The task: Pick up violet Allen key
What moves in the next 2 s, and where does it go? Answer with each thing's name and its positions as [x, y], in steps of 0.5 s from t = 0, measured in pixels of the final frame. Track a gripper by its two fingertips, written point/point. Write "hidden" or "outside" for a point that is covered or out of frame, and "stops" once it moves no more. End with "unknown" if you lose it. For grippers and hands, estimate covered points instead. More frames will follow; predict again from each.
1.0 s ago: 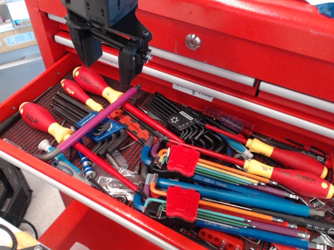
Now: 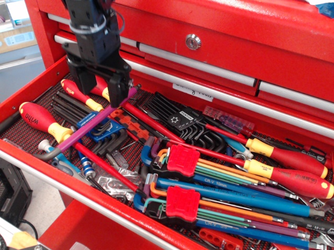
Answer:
black gripper: [87, 93]/[116, 107] [81, 104]/[108, 121] [79, 117]/[102, 133] [82, 121]/[98, 133] [85, 123]/[92, 130]

